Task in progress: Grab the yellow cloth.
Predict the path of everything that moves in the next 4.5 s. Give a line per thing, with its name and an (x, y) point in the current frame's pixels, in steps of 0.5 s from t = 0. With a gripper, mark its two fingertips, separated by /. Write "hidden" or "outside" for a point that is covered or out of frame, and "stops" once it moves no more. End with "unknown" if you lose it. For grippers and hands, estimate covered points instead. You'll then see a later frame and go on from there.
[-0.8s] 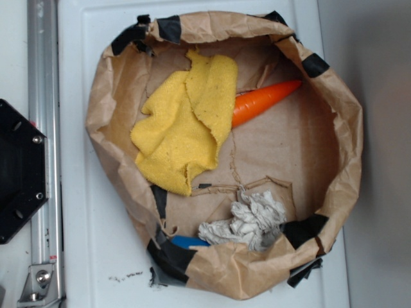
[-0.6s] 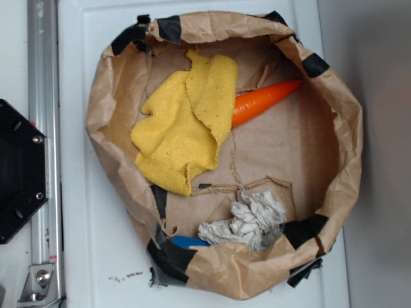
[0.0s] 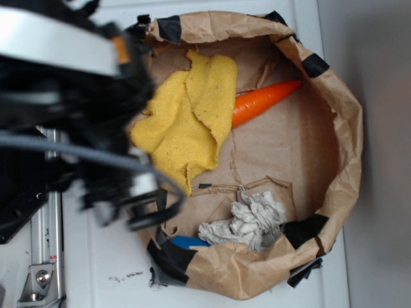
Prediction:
orange toy carrot: (259, 104) (260, 103) (263, 100) (263, 97) (265, 102) (265, 102) (265, 102) (266, 100) (267, 99) hidden
crumpled white paper: (248, 223) (248, 223) (250, 222) (252, 220) (252, 217) (252, 217) (255, 210) (261, 197) stops
blue plastic bottle: (209, 252) (209, 251) (209, 246) (209, 238) (209, 235) (209, 235) (209, 235) (209, 235) (211, 230) (211, 227)
black robot gripper: (110, 215)/(87, 116) (232, 183)/(204, 97) (241, 185)/(212, 103) (235, 181)/(207, 99) (184, 154)/(162, 74) (216, 177)/(188, 98) (244, 184)/(213, 107) (256, 165)/(228, 92) (252, 168)/(227, 94) (237, 196)/(216, 106)

